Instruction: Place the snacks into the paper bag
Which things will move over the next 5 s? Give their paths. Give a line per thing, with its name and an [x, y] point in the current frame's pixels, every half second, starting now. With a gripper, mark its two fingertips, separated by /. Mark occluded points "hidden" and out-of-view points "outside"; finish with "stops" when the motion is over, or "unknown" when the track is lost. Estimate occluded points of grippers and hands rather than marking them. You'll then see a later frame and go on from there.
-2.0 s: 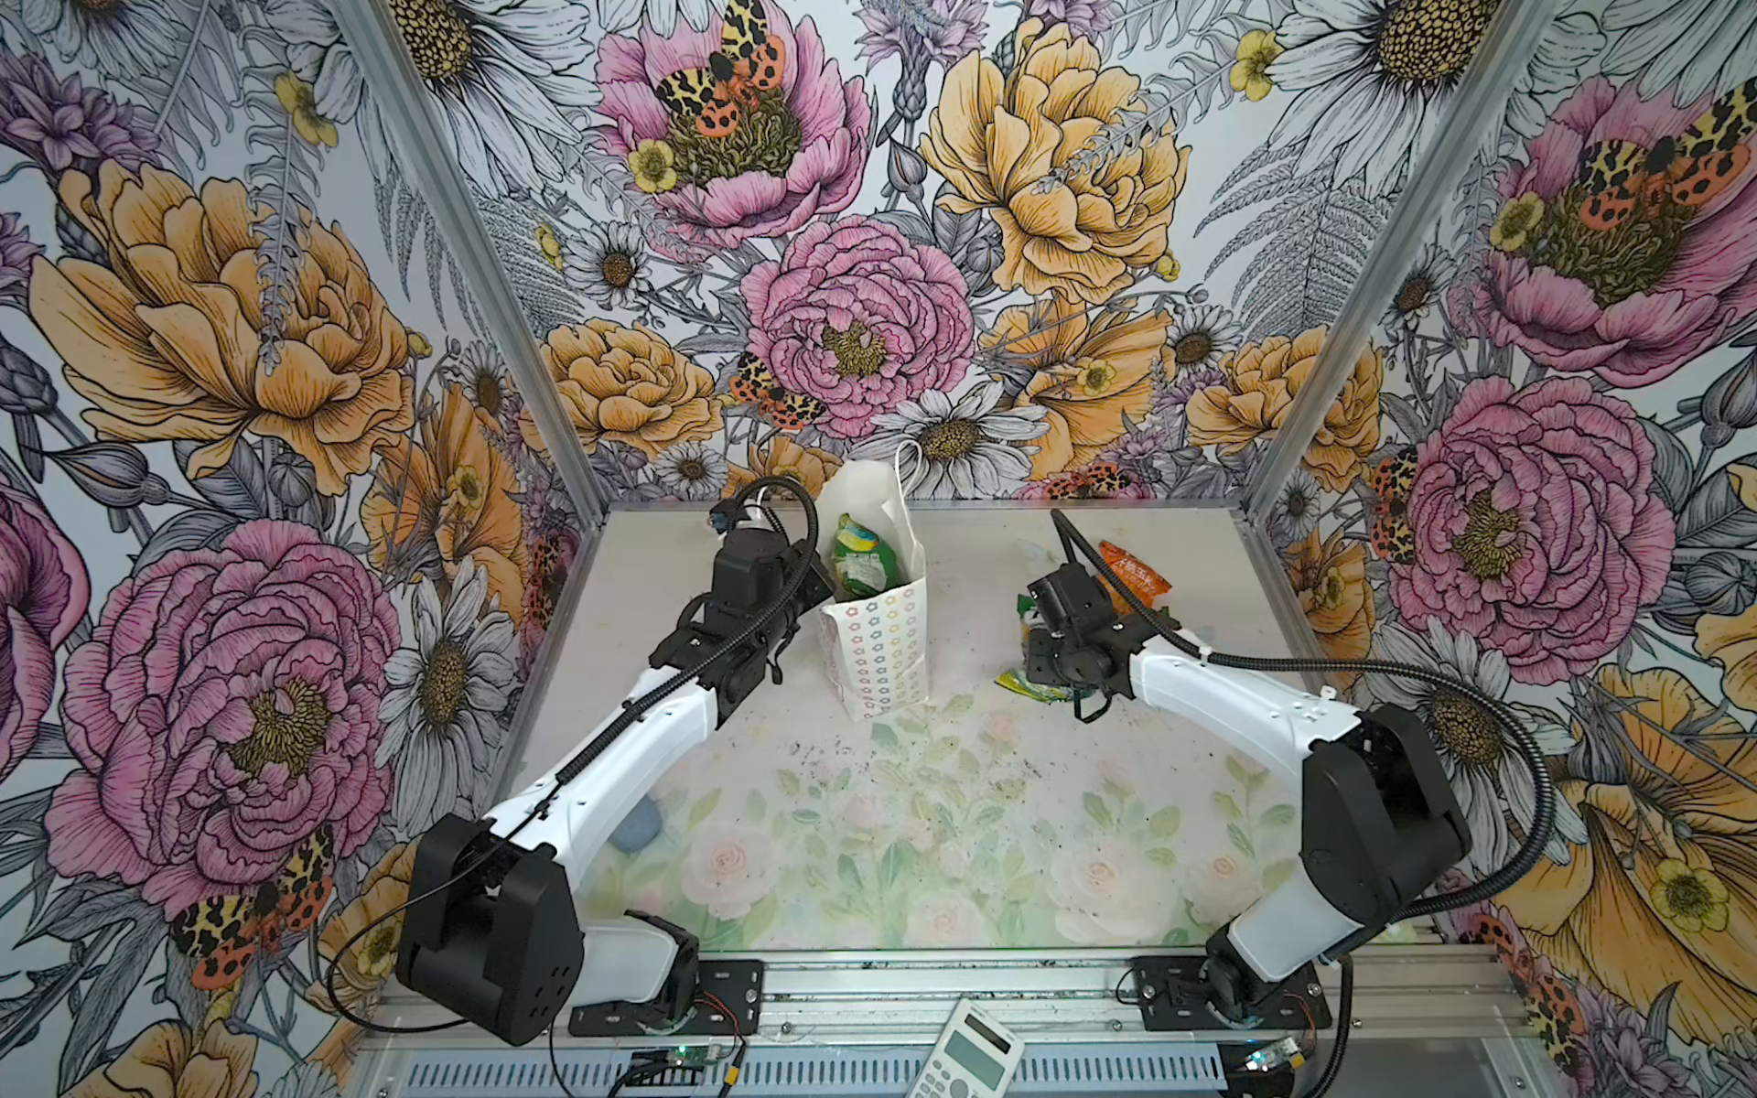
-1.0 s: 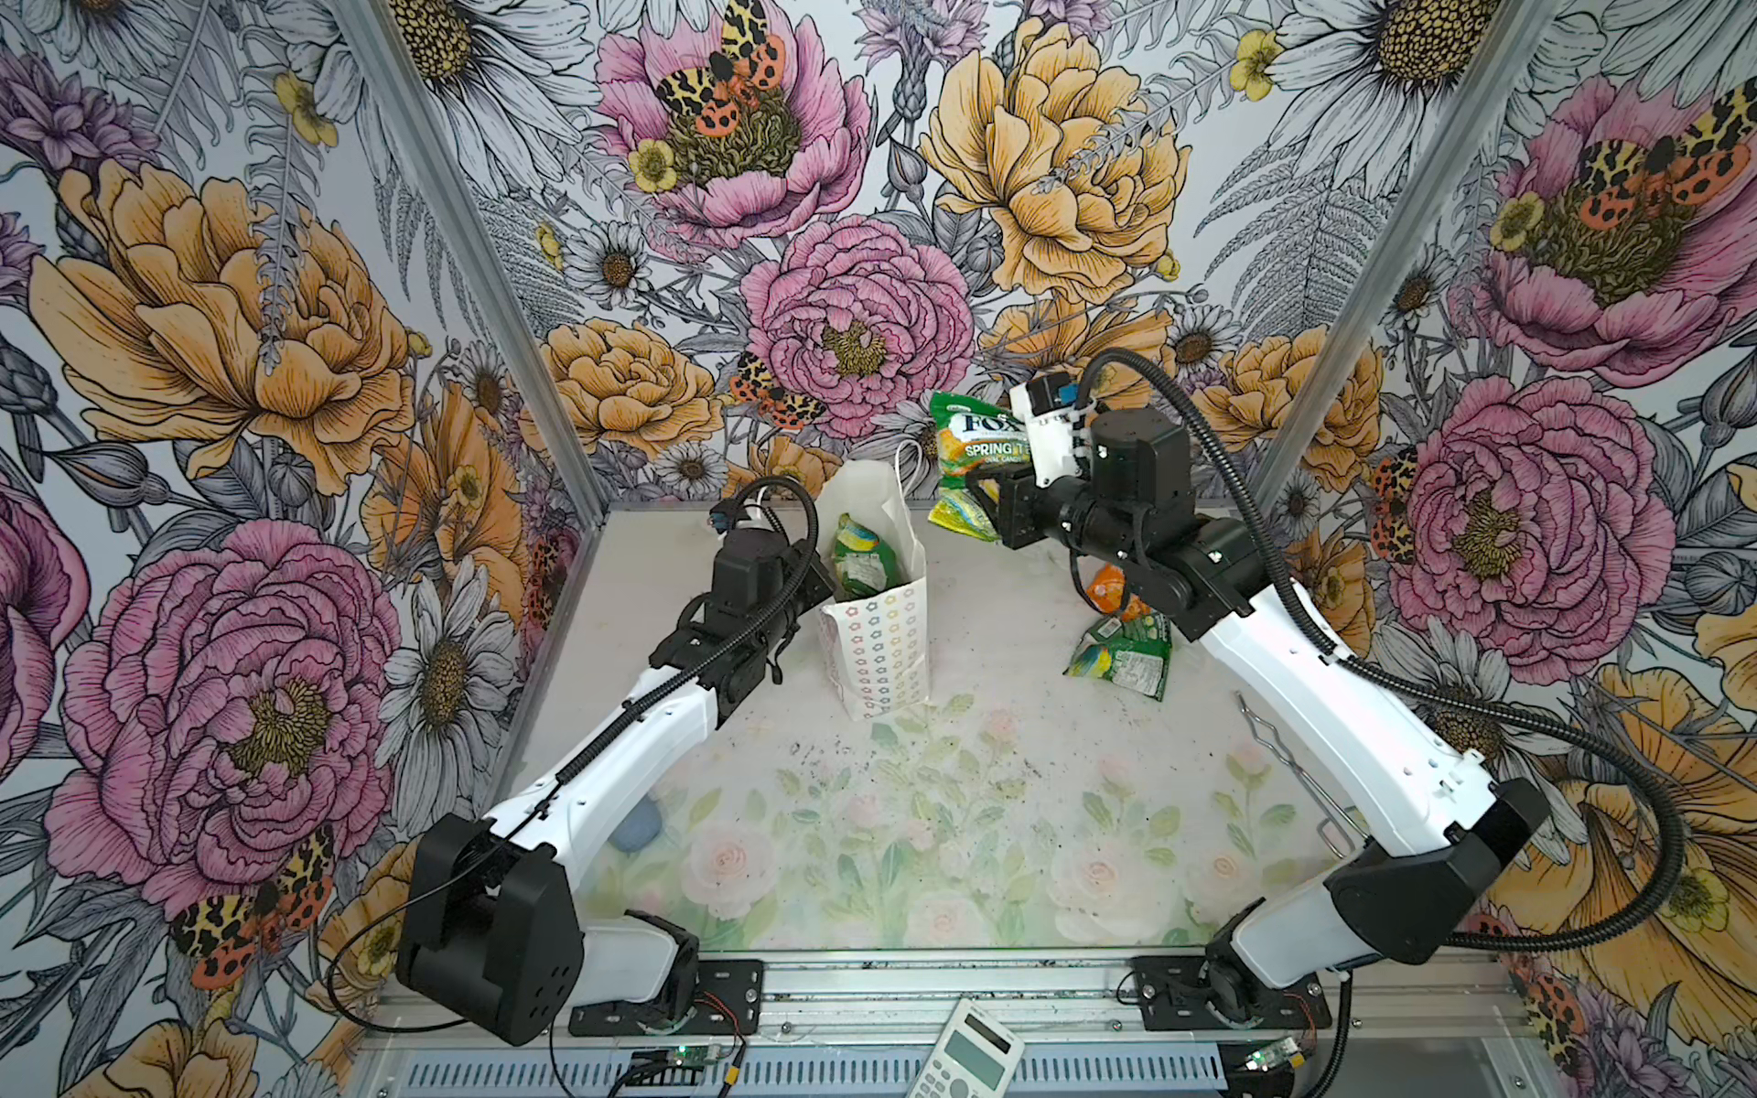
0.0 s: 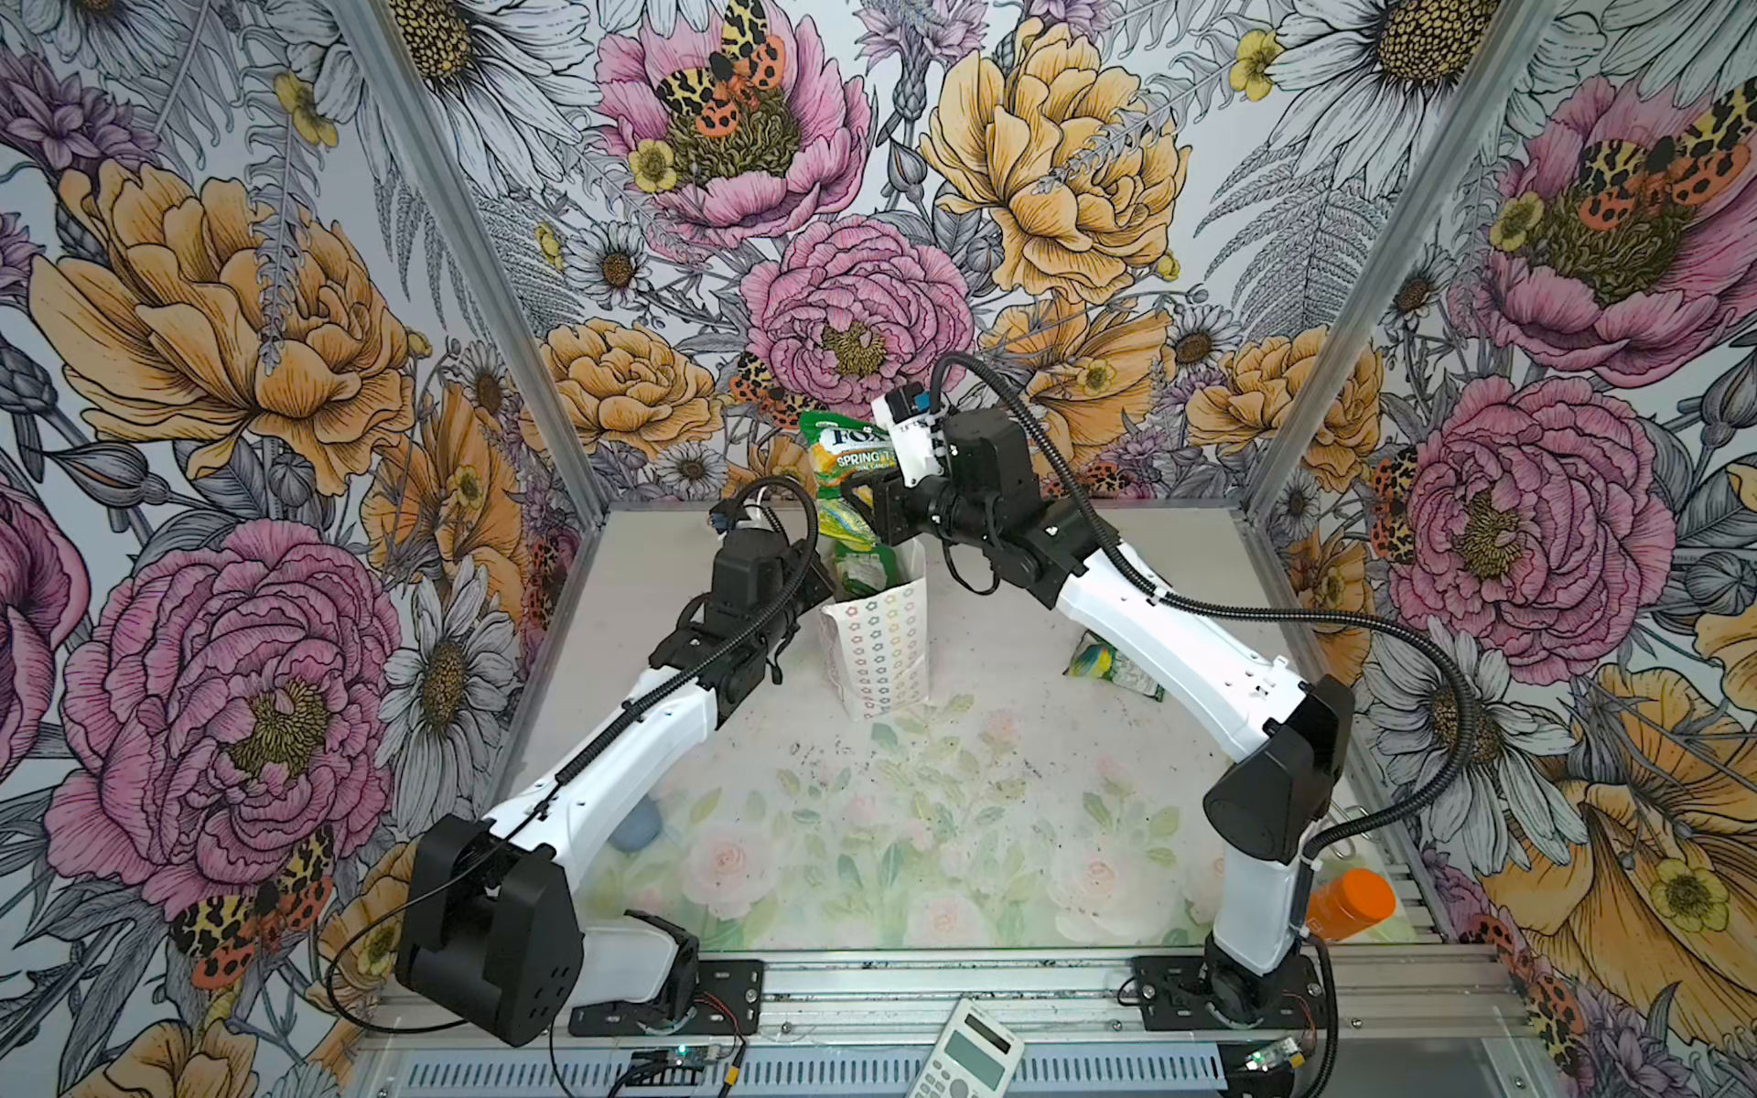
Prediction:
green and yellow snack bag: [851, 486] [842, 502] [840, 512] [846, 532] [854, 547] [859, 559] [868, 571] stops
robot's right gripper: [844, 486]/[864, 479] [832, 500]/[850, 494] [830, 506]/[849, 500] [844, 538]/[864, 531] [857, 531]/[880, 522] [859, 544]/[886, 531] [861, 531]/[899, 512] [889, 519]/[935, 494] [941, 523]/[998, 493] [996, 525]/[1070, 499] [1039, 519]/[1122, 507]

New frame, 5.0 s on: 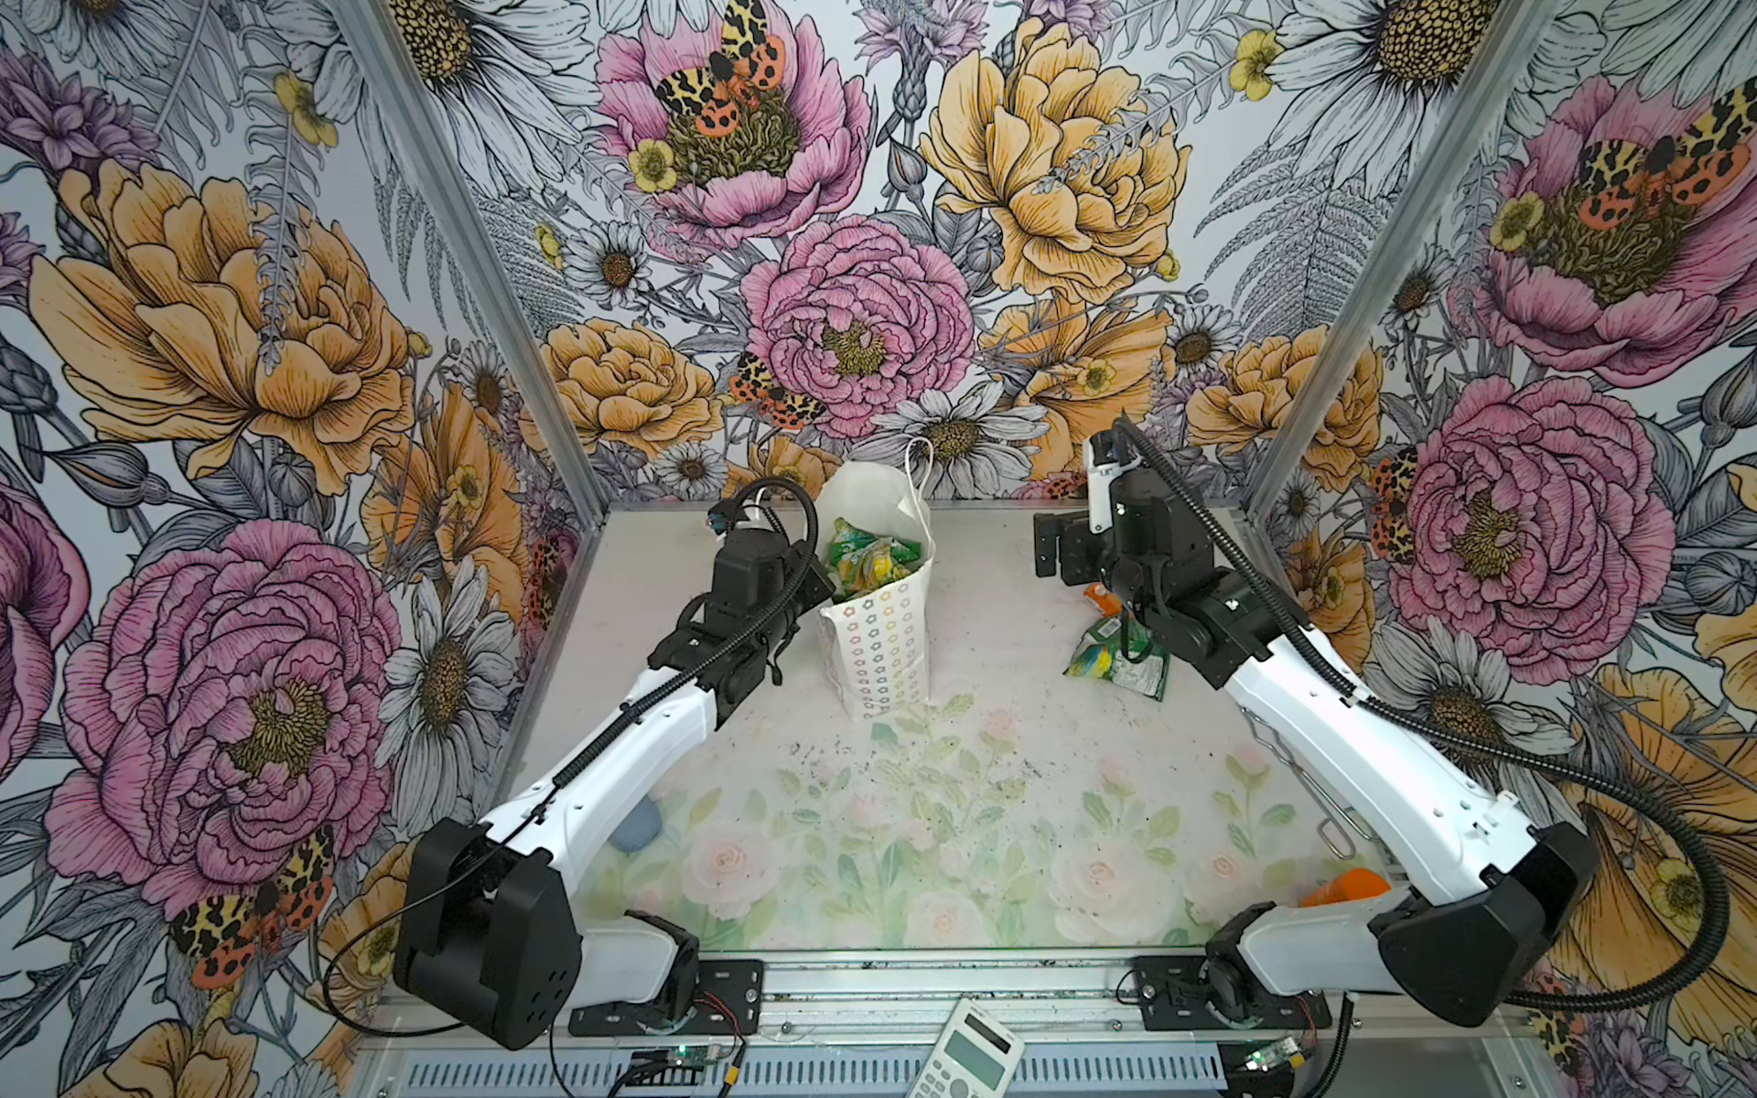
green snack packet: [1120, 653] [1120, 653] [1120, 653] [1120, 653] [1120, 653] [1117, 651] [1115, 648] [1115, 646] [1116, 634] [1116, 570] [1043, 482]
robot's right gripper: [1039, 519]/[1122, 507] [1089, 521]/[1173, 526] [1142, 534]/[1218, 562] [1146, 595]/[1206, 637] [1119, 616]/[1167, 666] [1106, 638]/[1152, 687] [1104, 639]/[1147, 681] [1114, 644]/[1143, 664] [1117, 643]/[1136, 654] [1117, 579]/[1135, 587] [1040, 492]/[1059, 490]

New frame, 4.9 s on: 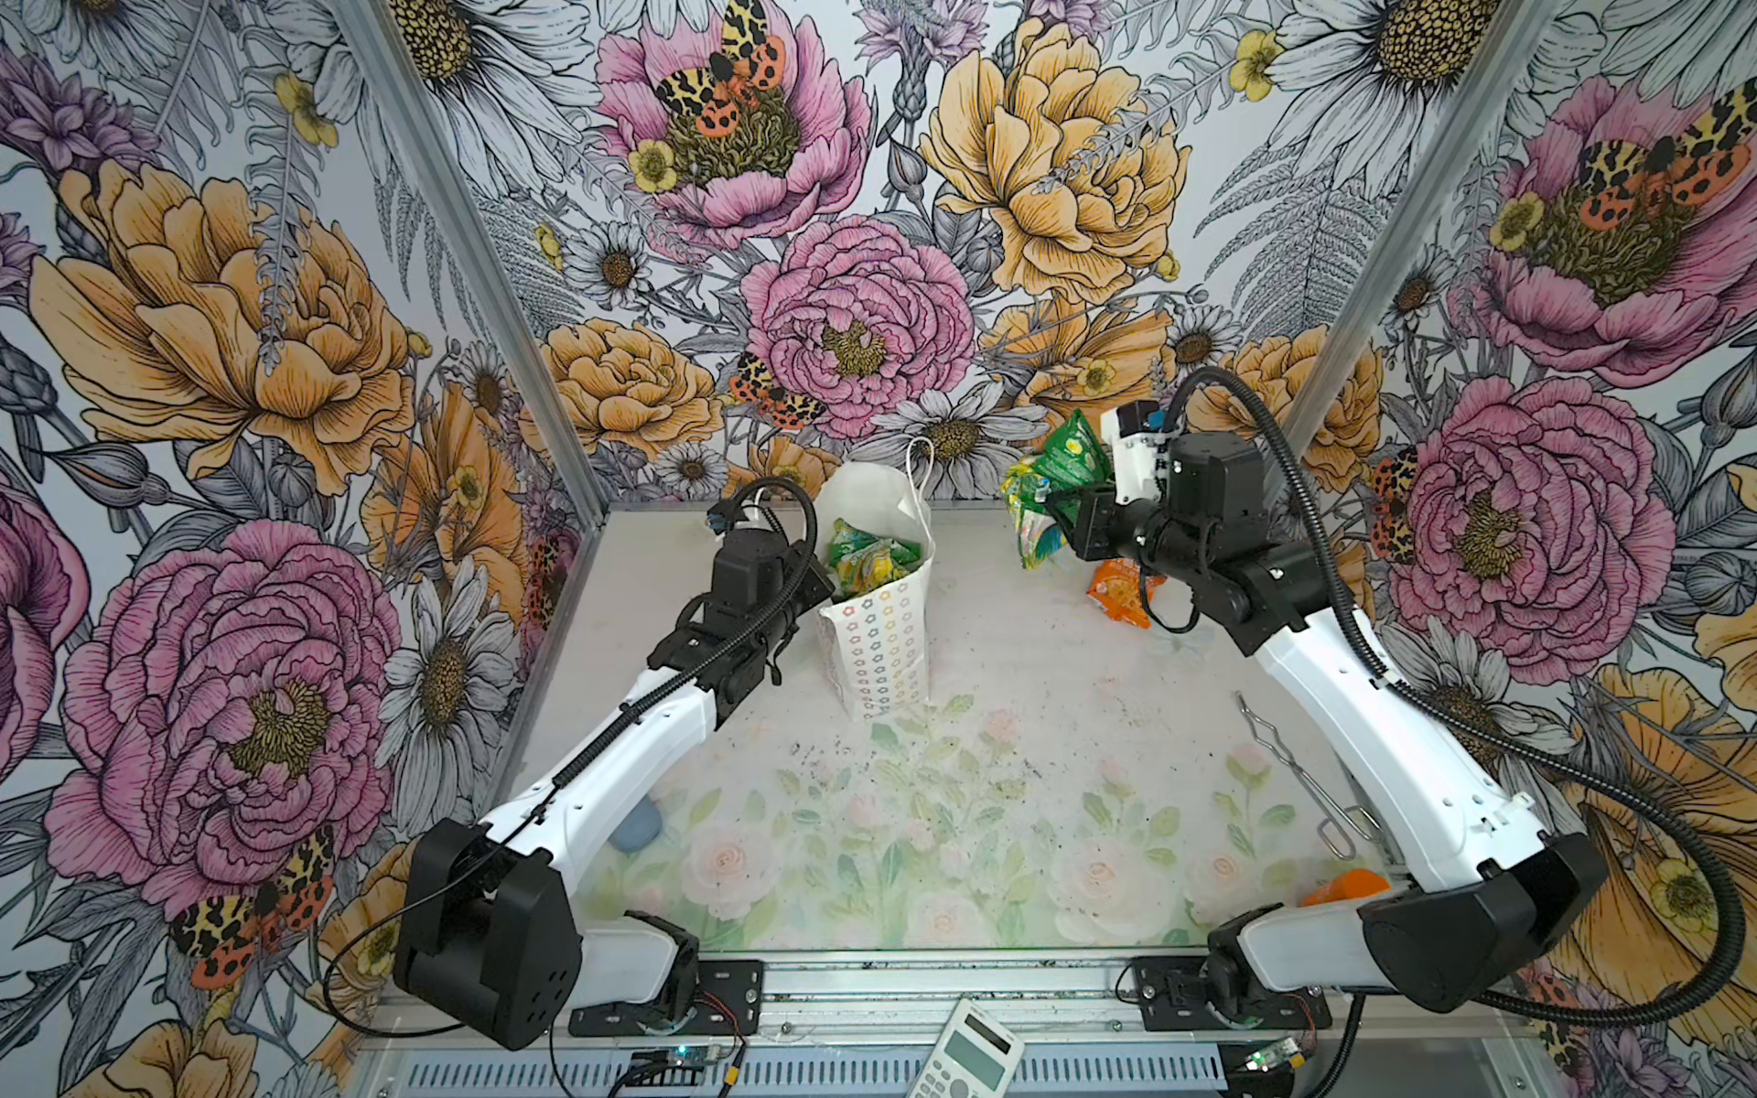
green snack packet: [1057, 489] [960, 460] [884, 475] [874, 500] [865, 527] [858, 556] [849, 565] [834, 568] stops
robot's left gripper: [811, 556]/[813, 554] [811, 556]/[813, 555] [812, 555]/[813, 554] [812, 555]/[813, 554] [811, 555]/[813, 554] [809, 556]/[811, 555] [802, 558]/[804, 557] [783, 567]/[785, 566] stops
robot's right gripper: [1050, 499]/[1070, 498] [943, 476]/[962, 465] [891, 483]/[910, 472] [885, 502]/[903, 490] [876, 519]/[905, 495] [876, 514]/[915, 482] [904, 506]/[951, 473] [1015, 473]/[1085, 458] [1084, 487]/[1159, 497] [1111, 553]/[1172, 577] [1104, 553]/[1160, 579]

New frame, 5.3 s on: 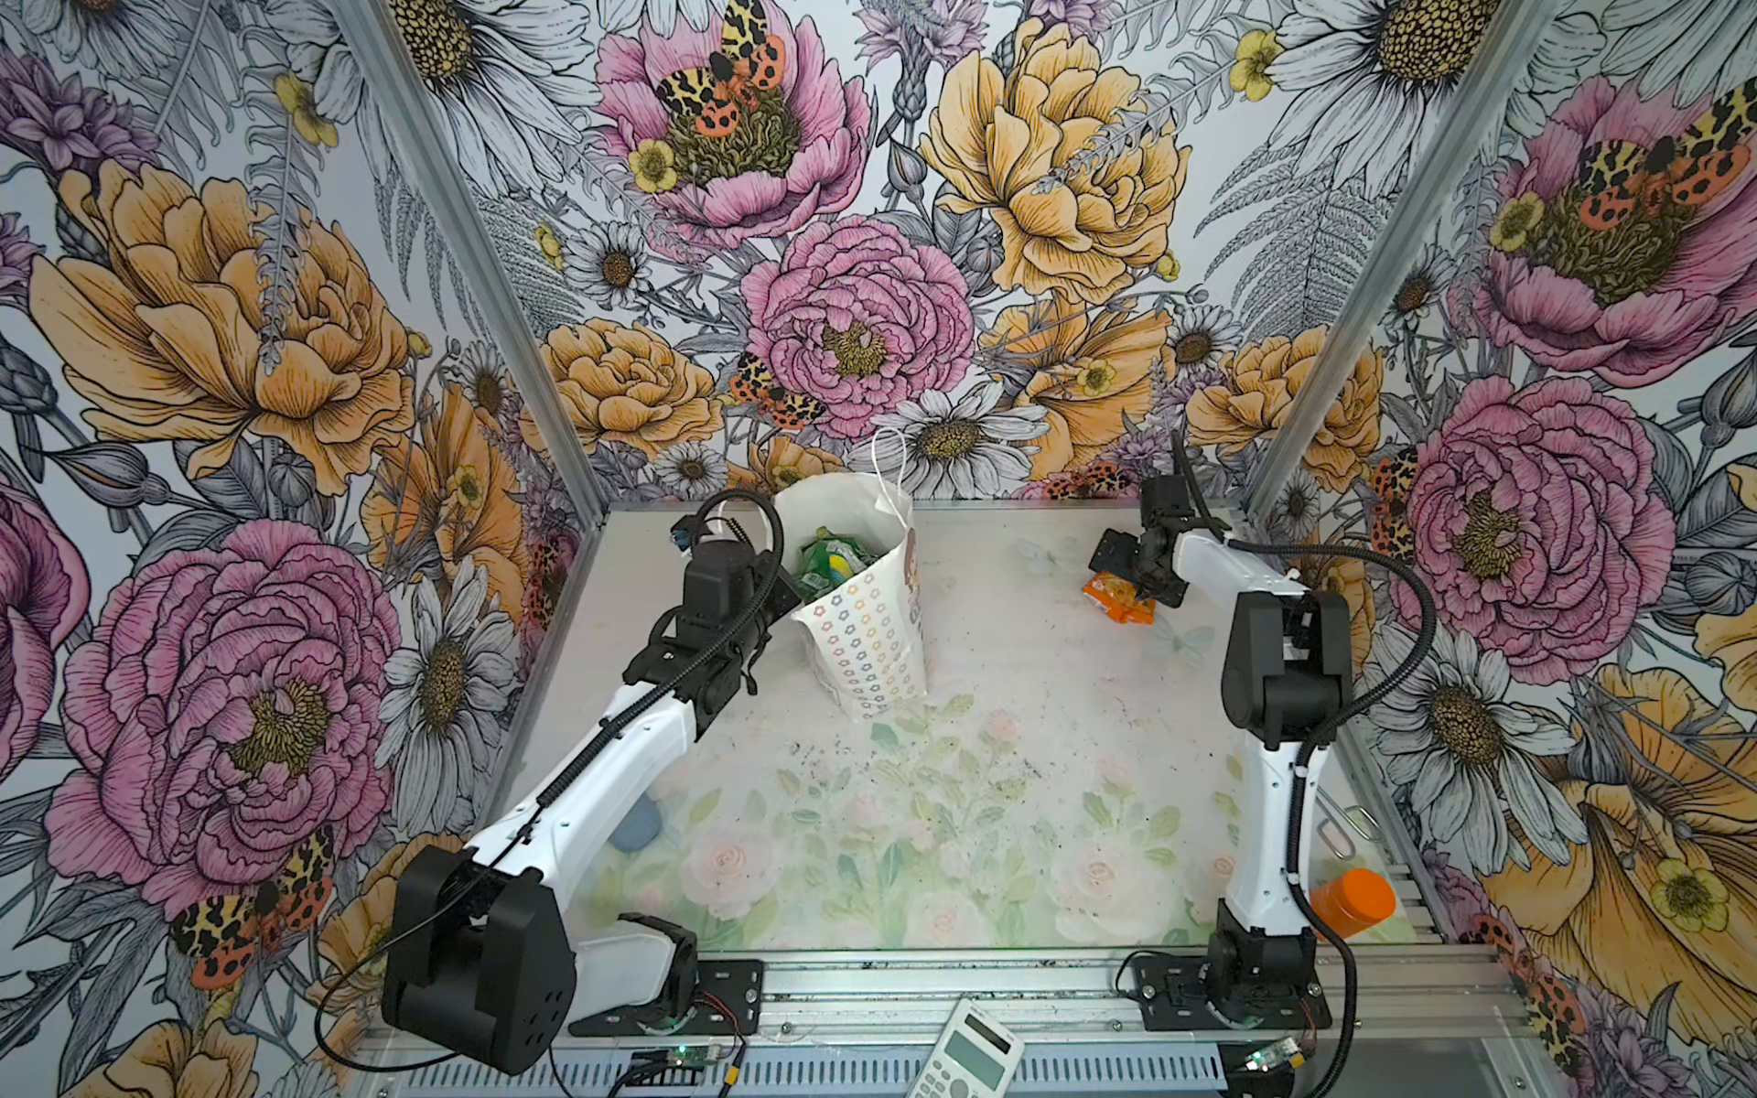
orange snack packet: [1123, 593] [1121, 595] [1120, 598] [1117, 565] [1021, 487] [909, 451] [838, 474] [825, 496] [826, 504] [823, 518] [821, 524]
robot's right gripper: [1100, 564]/[1154, 589] [1095, 574]/[1144, 597] [1104, 589]/[1129, 603] [1101, 556]/[1118, 567] [1013, 457]/[1029, 461] [902, 441]/[921, 439] [817, 457]/[835, 454] [817, 485]/[837, 479] [819, 491]/[843, 482] [812, 505]/[844, 492] [814, 511]/[846, 497]

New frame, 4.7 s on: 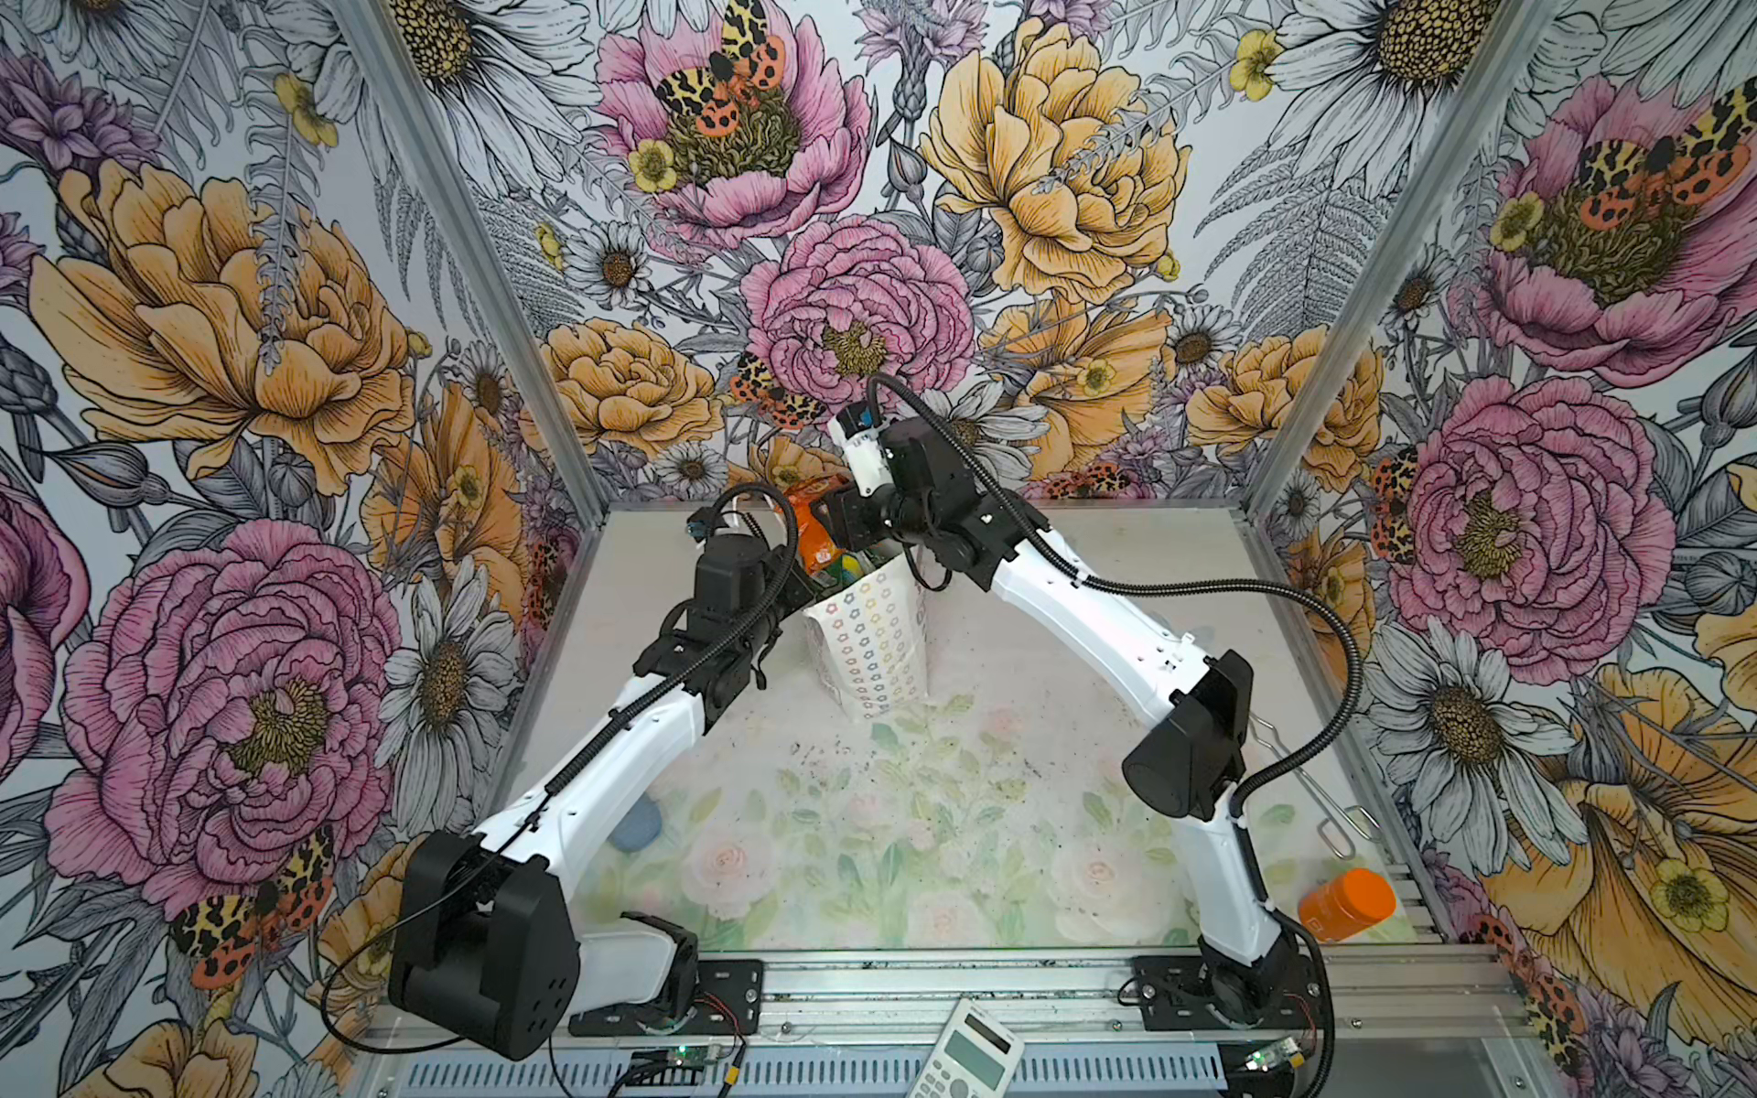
orange snack packet: [821, 524] [821, 524] [821, 527] [821, 529] [825, 532] [833, 539] [835, 552] [835, 558] stops
robot's right gripper: [811, 507]/[845, 493] [819, 509]/[845, 497] [817, 512]/[848, 497] [821, 520]/[843, 509] [833, 521]/[839, 518] [848, 524]/[853, 521] [849, 534]/[860, 527] [842, 555]/[871, 537] [841, 513]/[875, 493] [833, 525]/[865, 505] [838, 540]/[870, 519]

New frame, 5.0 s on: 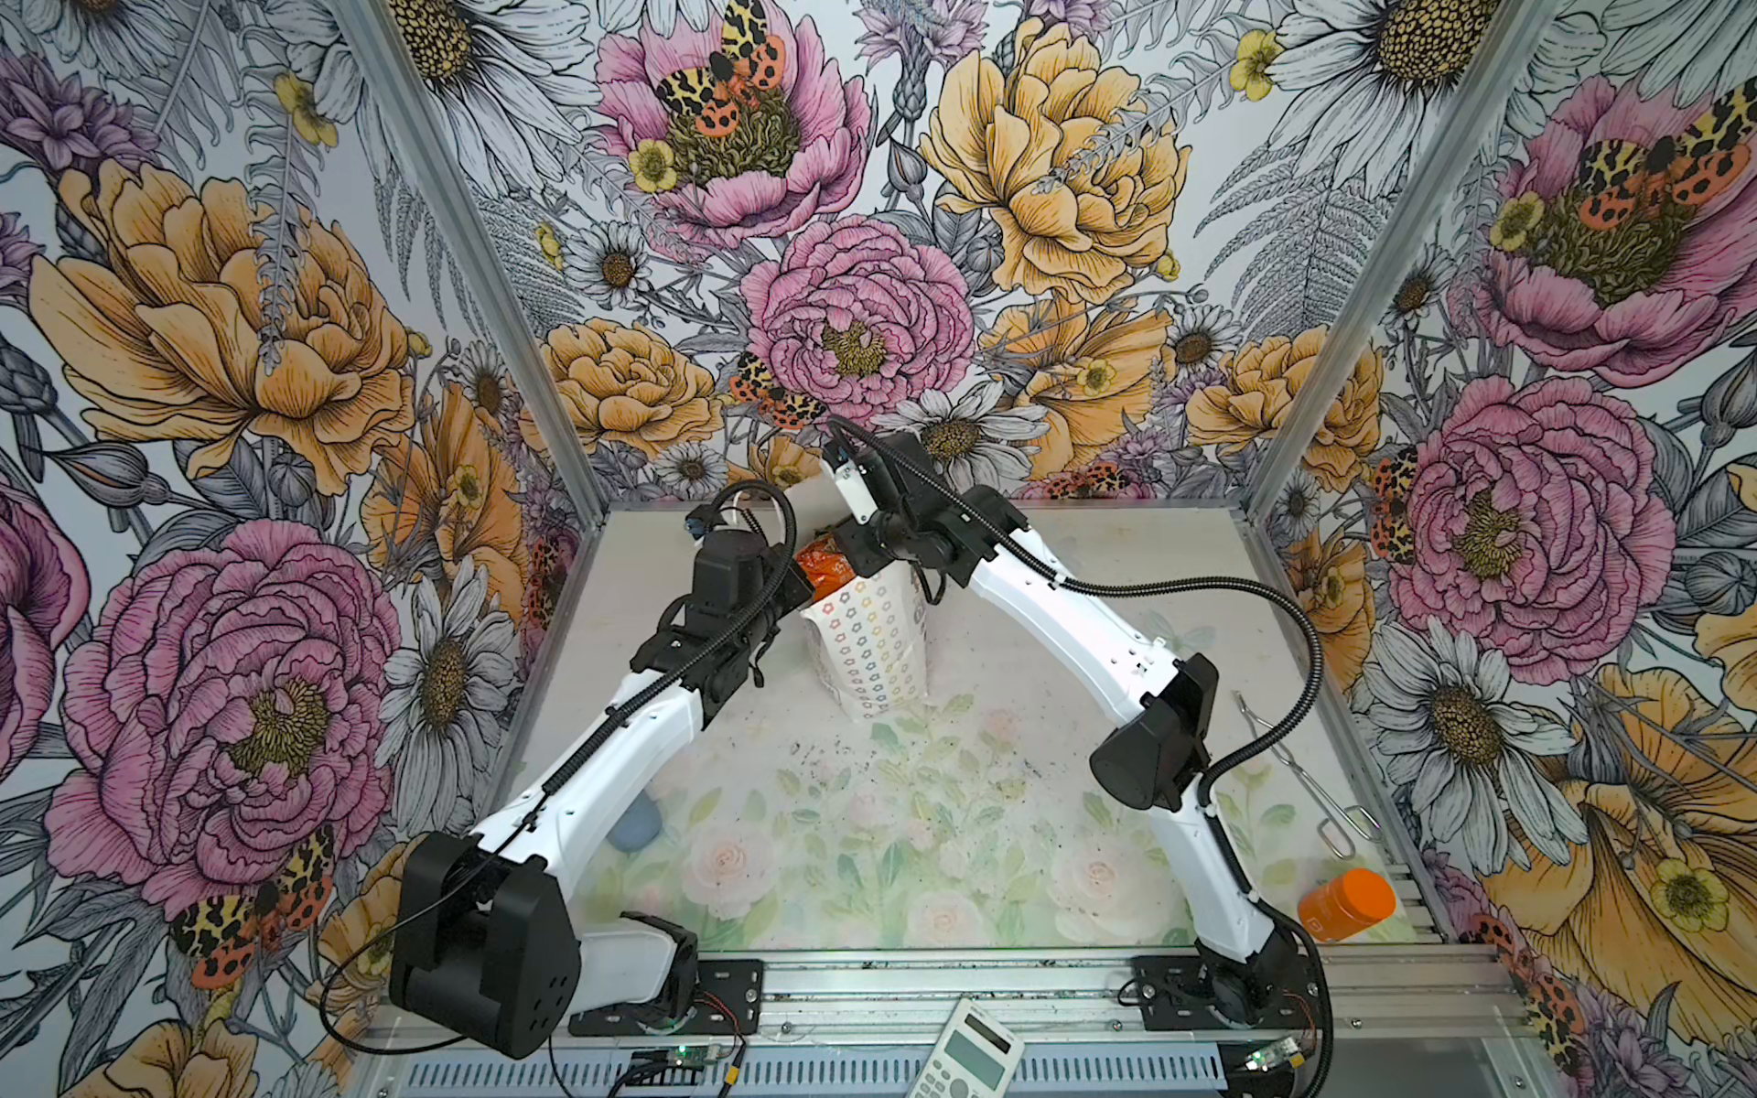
robot's left gripper: [791, 562]/[793, 560] [789, 553]/[798, 548] [773, 560]/[815, 534] [747, 575]/[810, 542] [718, 572]/[788, 546] [658, 583]/[736, 557] [645, 606]/[725, 585] [652, 629]/[731, 620] [644, 659]/[716, 649] [652, 637]/[721, 628] [653, 638]/[723, 629]
robot's right gripper: [838, 540]/[870, 519] [839, 526]/[873, 503] [835, 529]/[869, 506] [845, 525]/[880, 500] [962, 480]/[1009, 453] [1126, 525]/[1179, 514] [1141, 607]/[1191, 607] [1142, 648]/[1193, 650] stops

